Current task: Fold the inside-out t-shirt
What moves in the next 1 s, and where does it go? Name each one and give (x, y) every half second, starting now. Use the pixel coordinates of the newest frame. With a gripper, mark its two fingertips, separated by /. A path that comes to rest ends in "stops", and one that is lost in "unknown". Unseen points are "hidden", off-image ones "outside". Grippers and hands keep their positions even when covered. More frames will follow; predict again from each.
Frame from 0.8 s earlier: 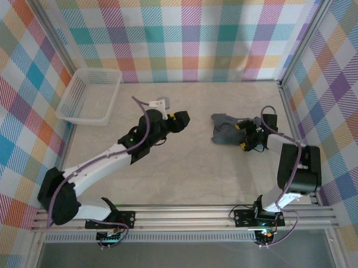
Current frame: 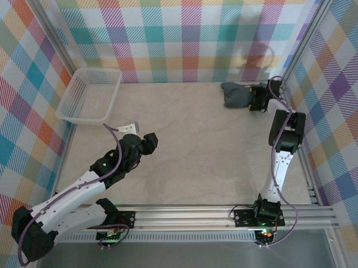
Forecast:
robot's left gripper: (141, 137)/(152, 134) (111, 141)/(129, 136) (111, 141)/(130, 139)
robot's right gripper: (252, 91)/(251, 104) (257, 99)/(261, 116) (248, 138)/(265, 146)

